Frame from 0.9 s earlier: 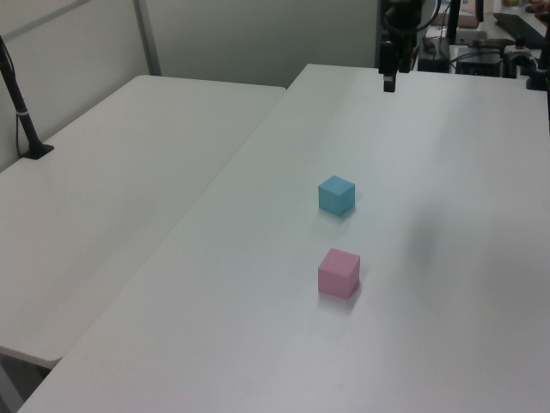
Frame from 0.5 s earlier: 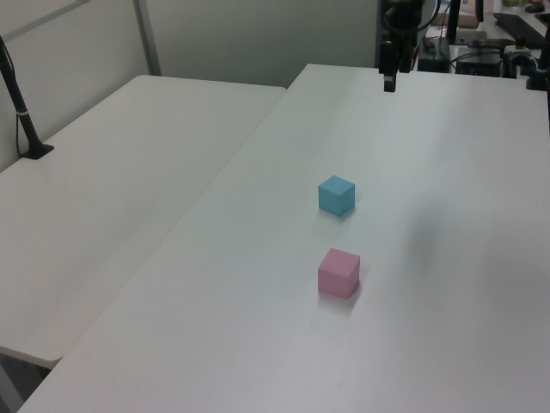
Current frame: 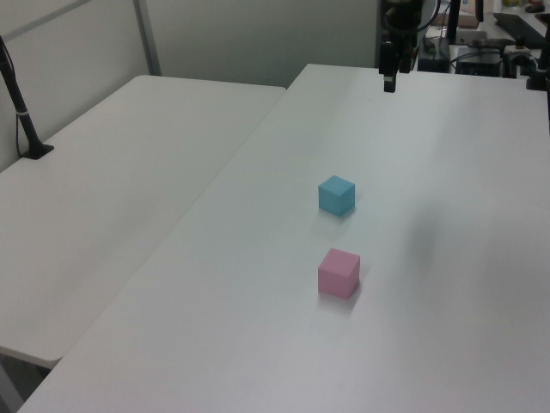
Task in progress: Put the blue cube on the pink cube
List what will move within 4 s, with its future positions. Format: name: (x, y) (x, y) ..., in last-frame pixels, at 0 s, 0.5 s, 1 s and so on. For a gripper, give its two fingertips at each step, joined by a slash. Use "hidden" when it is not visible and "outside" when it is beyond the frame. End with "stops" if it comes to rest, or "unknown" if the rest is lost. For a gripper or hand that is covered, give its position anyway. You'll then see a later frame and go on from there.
blue cube: (337, 195) (337, 195) (337, 195) (337, 195) (333, 197) (331, 213) (335, 240) (338, 246) (339, 247)
gripper: (404, 74)/(391, 92) (382, 97)/(366, 113) (356, 162)/(334, 179) (353, 183)/(331, 202) (342, 189)/(329, 201) (339, 201)/(329, 215) (343, 228)/(333, 245) (347, 230)/(333, 255) (355, 175)/(339, 202)

